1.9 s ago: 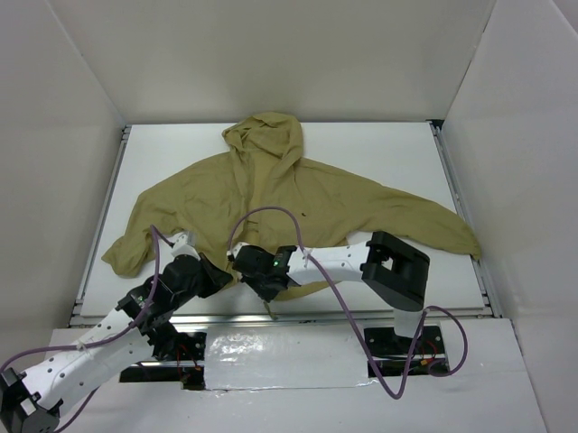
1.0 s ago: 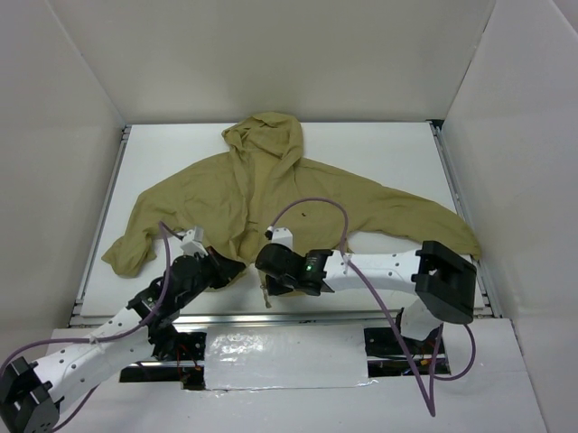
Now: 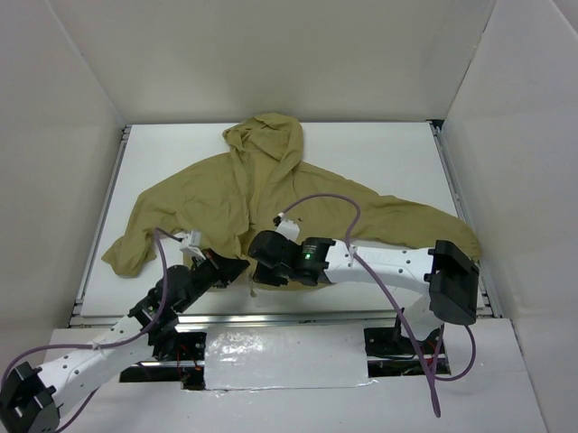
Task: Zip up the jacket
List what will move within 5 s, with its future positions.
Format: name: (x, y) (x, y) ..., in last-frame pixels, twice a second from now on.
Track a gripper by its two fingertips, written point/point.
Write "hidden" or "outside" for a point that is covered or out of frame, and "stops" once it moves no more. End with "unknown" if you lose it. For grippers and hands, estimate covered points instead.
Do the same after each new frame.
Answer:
robot's right gripper: (256, 278)/(256, 278) (262, 275)/(262, 275) (263, 273)/(263, 273) (263, 270)/(263, 270) stops

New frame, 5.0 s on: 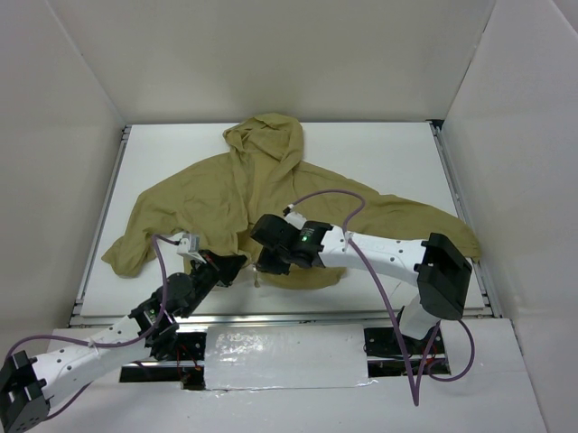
robot's left gripper: (244, 256)/(244, 256) (244, 256)/(244, 256) (244, 255)/(244, 255) (244, 255)/(244, 255) (244, 255)/(244, 255) (245, 255)/(245, 255) (248, 259)/(248, 259) (252, 263)/(252, 263) (259, 266)/(259, 266) (259, 269)/(259, 269) (260, 272)/(260, 272)
robot's right gripper: (261, 267)/(261, 267) (260, 266)/(260, 266) (260, 265)/(260, 265) (259, 264)/(259, 264) (259, 262)/(259, 262) (258, 259)/(258, 259) (262, 255)/(262, 255) (263, 263)/(263, 263) (265, 271)/(265, 271) stops

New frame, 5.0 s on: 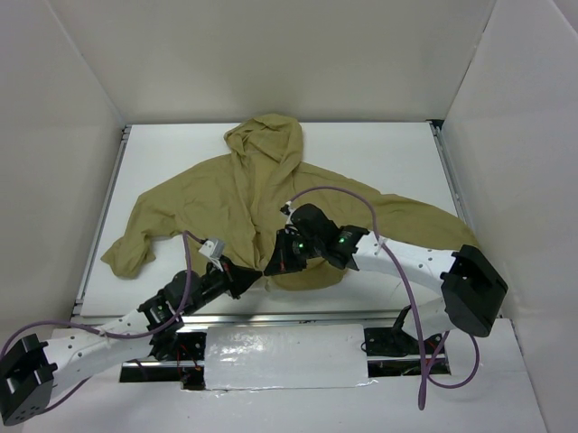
robot's left gripper: (260, 272)/(260, 272) (266, 275)/(266, 275) (273, 281)/(273, 281) (270, 286)/(270, 286) (273, 293)/(273, 293) (276, 286)/(276, 286) (278, 285)/(278, 285) stops
robot's right gripper: (266, 272)/(266, 272) (267, 269)/(267, 269) (273, 270)/(273, 270) (284, 280)/(284, 280) (282, 282)/(294, 281) (277, 304)/(290, 305) (274, 300)/(285, 303) (280, 299)/(283, 300) (279, 297)/(279, 297) (277, 291)/(277, 291) (280, 282)/(280, 282)

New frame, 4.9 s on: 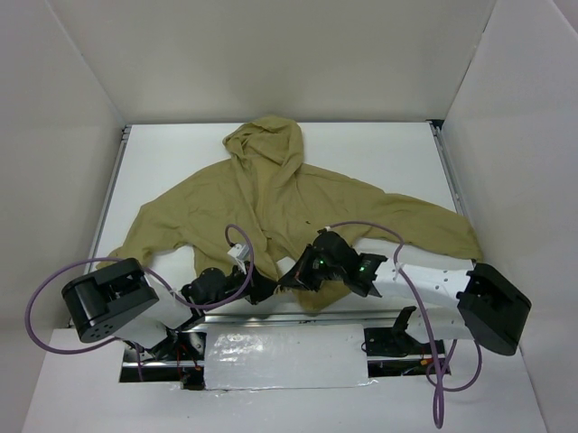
olive hooded jacket: (282, 216) (283, 216) (283, 216) (283, 217) (284, 217) (285, 218) (287, 211) (289, 207) (290, 207) (288, 215) (288, 215)
robot's left gripper: (282, 285)/(282, 285) (282, 286)/(282, 286) (284, 284)/(284, 284) (285, 288)/(285, 288) (287, 294)/(287, 294) (282, 289)/(282, 289) (274, 284)/(274, 284) (263, 282)/(263, 282) (262, 280)/(268, 280) (221, 226)/(250, 216) (111, 196)/(143, 174)
robot's right gripper: (279, 282)/(279, 282) (284, 284)/(284, 284) (287, 273)/(287, 273) (287, 268)/(287, 268) (285, 243)/(285, 243) (271, 170)/(271, 170) (277, 98)/(277, 98) (276, 94)/(276, 94) (285, 84)/(287, 89) (322, 60)/(337, 80) (394, 191)/(422, 193)

